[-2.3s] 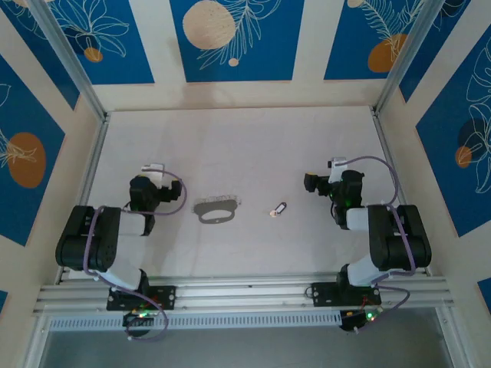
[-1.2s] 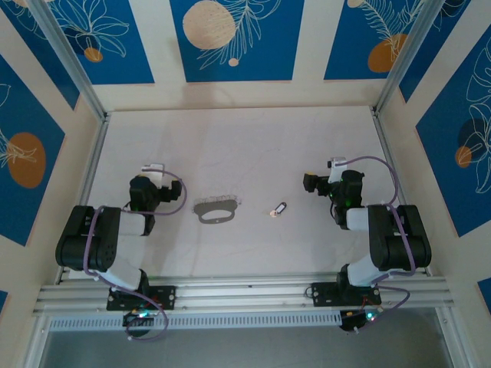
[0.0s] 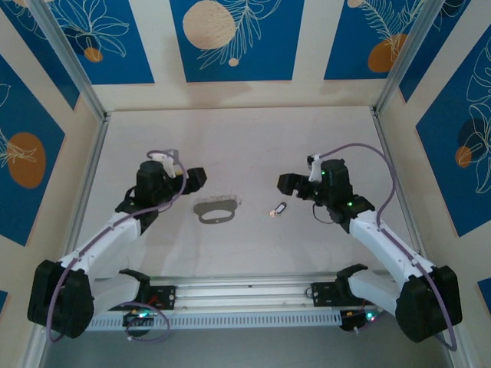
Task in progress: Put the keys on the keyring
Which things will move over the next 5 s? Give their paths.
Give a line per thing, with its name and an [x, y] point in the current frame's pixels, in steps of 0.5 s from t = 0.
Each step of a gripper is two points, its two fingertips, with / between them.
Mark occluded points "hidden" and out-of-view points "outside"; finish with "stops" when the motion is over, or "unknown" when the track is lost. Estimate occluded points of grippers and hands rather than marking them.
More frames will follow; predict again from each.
gray metal key holder with rings: [216, 209] [216, 209] [216, 209] [216, 209] [216, 209] [216, 209] [216, 209] [216, 209] [215, 208] [219, 203] [232, 194]
robot's left gripper: [183, 174]/[203, 171] [196, 198]/[215, 193] [198, 200]/[216, 193] [200, 200]/[218, 193] [200, 200]/[218, 193] [200, 199]/[218, 192] [200, 199]/[218, 192] [200, 199]/[218, 192] [200, 199]/[218, 191] [201, 198]/[218, 190] [202, 185]/[219, 180]
robot's right gripper: [280, 179]/[299, 182] [254, 198]/[266, 198] [240, 200]/[247, 200] [236, 202]/[243, 202] [233, 205]/[239, 204] [234, 203]/[242, 202] [230, 205]/[237, 202] [234, 207]/[239, 204] [236, 205]/[238, 204] [240, 200]/[240, 200] [244, 185]/[245, 185]

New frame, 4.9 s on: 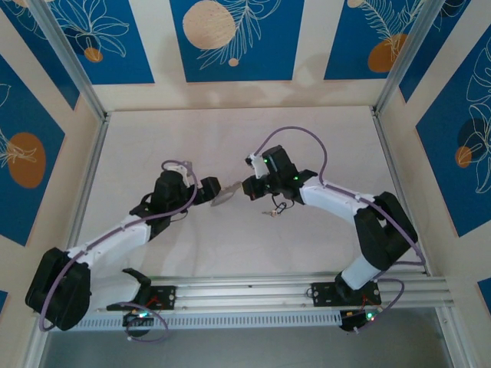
gray metal key holder with rings: [226, 193] [255, 199] [249, 198] [239, 192] [240, 195] [249, 198] [247, 196] [245, 195] stops
robot's left gripper: [201, 189]/[218, 183] [213, 173]/[227, 175] [229, 171]/[236, 175] [236, 170]/[240, 174] [239, 172]/[242, 175] [242, 173]/[244, 176] [244, 175]/[244, 175] [246, 179]/[246, 179] [245, 171]/[245, 171] stops
robot's right gripper: [243, 187]/[243, 187] [249, 179]/[249, 179] [247, 180]/[247, 180] [246, 178]/[246, 178] [245, 177]/[245, 177] [245, 176]/[245, 176] [245, 176]/[245, 176] [265, 171]/[269, 168] [263, 173]/[267, 169] [255, 174]/[258, 168] [248, 172]/[249, 168]

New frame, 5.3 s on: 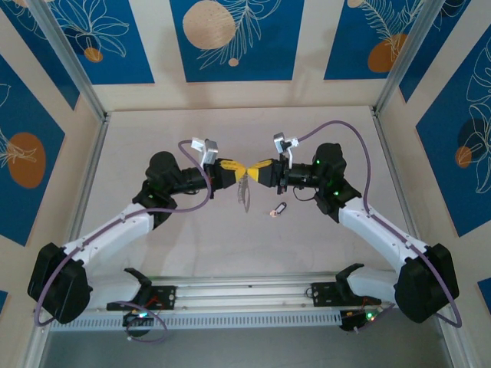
gray metal key holder with rings: [244, 192] [250, 190] [252, 187] [249, 178] [252, 176] [250, 176] [249, 176] [247, 177] [251, 183] [255, 189] [254, 189]
robot's left gripper: [245, 169]/[245, 169] [228, 155]/[234, 167] [230, 156]/[237, 169] [230, 151]/[236, 160] [237, 149]/[241, 157] [241, 149]/[244, 155] [245, 150]/[246, 153] [248, 152]/[248, 152] [253, 160]/[253, 160] [256, 166]/[256, 166] [257, 164]/[257, 165]
robot's right gripper: [248, 171]/[248, 170] [253, 167]/[253, 167] [254, 166]/[254, 166] [255, 160]/[256, 159] [255, 154]/[255, 154] [251, 156]/[251, 156] [249, 157]/[249, 157] [249, 156]/[251, 153] [269, 162]/[272, 155] [263, 173]/[263, 167] [259, 174]/[259, 169]

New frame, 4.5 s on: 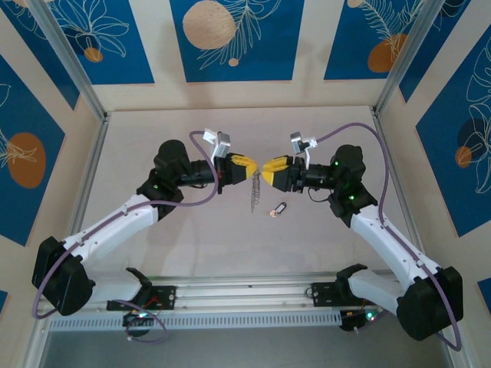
gray metal key holder with rings: [255, 189] [254, 189] [255, 187] [255, 188] [254, 186] [252, 180] [252, 174] stops
robot's left gripper: [256, 166]/[256, 166] [257, 164]/[258, 165] [258, 164]/[258, 164] [258, 165]/[258, 165] [257, 164]/[257, 164] [255, 158]/[256, 158] [243, 150]/[249, 160] [243, 151]/[249, 159] [246, 149]/[251, 156] [249, 151]/[250, 153] [250, 151]/[251, 153]
robot's right gripper: [262, 173]/[263, 167] [259, 174]/[259, 169] [259, 172]/[259, 167] [259, 169]/[260, 164] [257, 167]/[257, 167] [256, 161]/[256, 161] [258, 156]/[258, 155] [258, 151]/[258, 151] [256, 152]/[256, 152] stops

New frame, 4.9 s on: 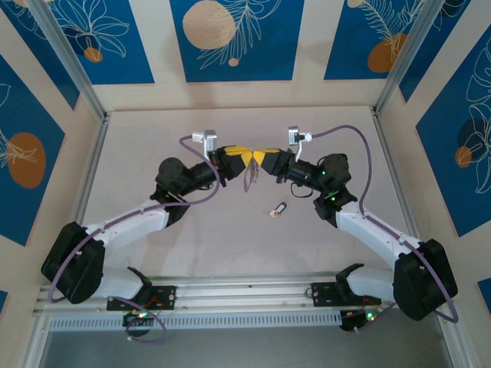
gray metal key holder with rings: [251, 171] [252, 174] [258, 184] [258, 188] [257, 185] [259, 184] [261, 178] [255, 177] [254, 177] [254, 178] [256, 184]
robot's left gripper: [250, 150]/[251, 153] [251, 153]/[251, 153] [260, 163]/[260, 163] [261, 169]/[261, 169] [261, 167]/[261, 167] [261, 165]/[261, 165] [246, 151]/[252, 162] [246, 147]/[250, 154] [249, 148]/[251, 153] [253, 153]/[253, 153] [258, 158]/[258, 158]
robot's right gripper: [254, 153]/[254, 152] [255, 153]/[256, 152] [270, 159]/[273, 155] [266, 169]/[267, 165] [262, 170]/[262, 168] [262, 167]/[262, 167] [264, 158]/[264, 158] [259, 158]/[259, 158] [258, 158]/[258, 157] [257, 158]/[257, 158] [270, 157]/[273, 152]

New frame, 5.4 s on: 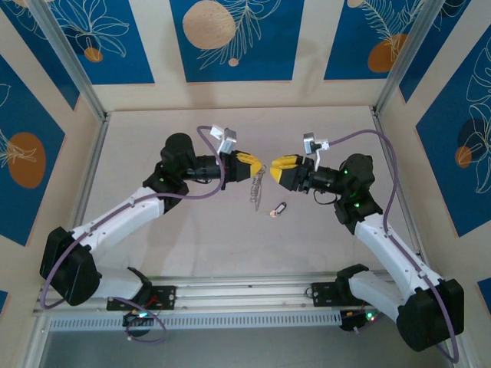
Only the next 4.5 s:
gray metal key holder with rings: [257, 188] [258, 186] [259, 184] [259, 182] stops
robot's left gripper: [261, 165]/[261, 165] [261, 170]/[261, 170] [257, 157]/[260, 168] [245, 150]/[249, 158] [252, 153]/[253, 158] [256, 157]/[257, 160] [259, 159]/[259, 159] stops
robot's right gripper: [271, 169]/[272, 163] [264, 174]/[264, 170] [263, 169]/[263, 169] [264, 162]/[264, 162] [262, 161]/[262, 161] [262, 160]/[262, 159] [262, 159]/[262, 159] [286, 155]/[289, 149] [283, 160]/[286, 154] [277, 165]/[278, 159]

